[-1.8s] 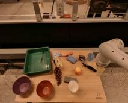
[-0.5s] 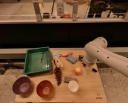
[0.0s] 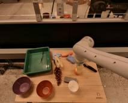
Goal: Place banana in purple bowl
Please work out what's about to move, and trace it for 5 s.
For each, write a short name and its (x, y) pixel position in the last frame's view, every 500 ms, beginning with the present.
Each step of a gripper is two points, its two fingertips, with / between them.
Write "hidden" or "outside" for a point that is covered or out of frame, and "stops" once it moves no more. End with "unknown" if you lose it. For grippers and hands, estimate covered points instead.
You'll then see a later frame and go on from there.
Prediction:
robot's right gripper: (79, 71)/(75, 57) (72, 69)/(68, 56) (68, 67)/(64, 54) (66, 64)/(62, 51) (63, 63)/(60, 50) (62, 62)/(59, 49) (60, 60)/(58, 48) (60, 60)/(58, 47) (60, 59)/(58, 47) stops

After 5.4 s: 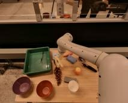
robot's right gripper: (61, 58)/(59, 46) (61, 58)/(59, 47) (60, 58)/(59, 47) (60, 58)/(59, 48) (60, 58)/(59, 48) (61, 58)/(55, 48) (60, 54)/(55, 43) (62, 54)/(54, 45) (64, 60)/(54, 52) (63, 60)/(53, 53) (62, 60)/(53, 55)

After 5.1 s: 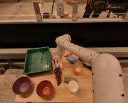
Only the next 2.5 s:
yellow peeled banana: (58, 62) (58, 62) (58, 62) (58, 62) (57, 61) (56, 59)
robot's right gripper: (61, 60)/(54, 55) (60, 60)/(54, 57) (59, 60)/(56, 59) (58, 59)/(57, 58) (59, 56)/(58, 56) (57, 55)/(56, 54)

